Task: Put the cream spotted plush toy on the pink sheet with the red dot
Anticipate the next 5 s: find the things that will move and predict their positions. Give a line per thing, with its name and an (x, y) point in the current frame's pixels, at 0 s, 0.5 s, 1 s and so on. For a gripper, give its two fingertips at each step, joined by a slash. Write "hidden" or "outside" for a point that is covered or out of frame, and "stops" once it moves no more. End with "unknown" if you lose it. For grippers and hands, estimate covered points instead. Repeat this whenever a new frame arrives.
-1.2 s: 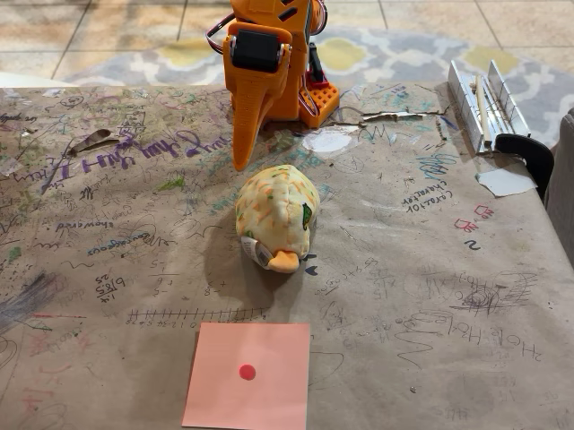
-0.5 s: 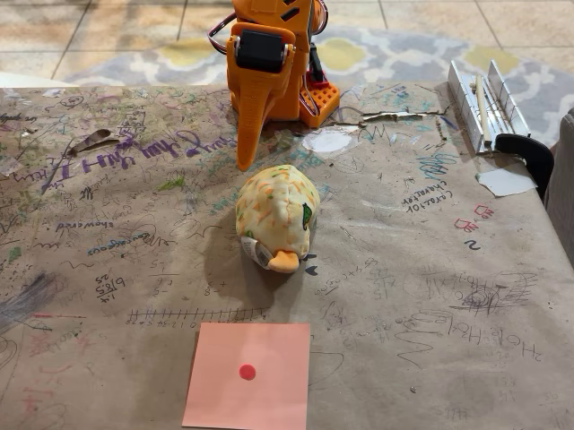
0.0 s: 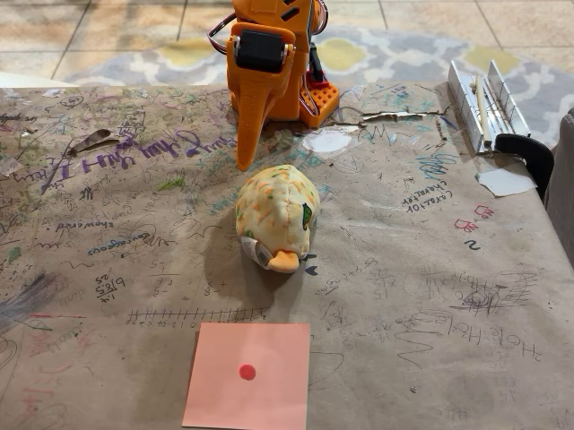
cream spotted plush toy: (277, 218) (276, 216) (277, 220) (277, 221) (274, 227) (270, 234) hidden hidden hidden hidden hidden
orange robot gripper: (245, 168)/(243, 171) (265, 176)/(271, 175) (239, 176)/(292, 179) (233, 176)/(309, 179) (245, 193)/(309, 195) (257, 209)/(304, 211) outside outside outside outside outside

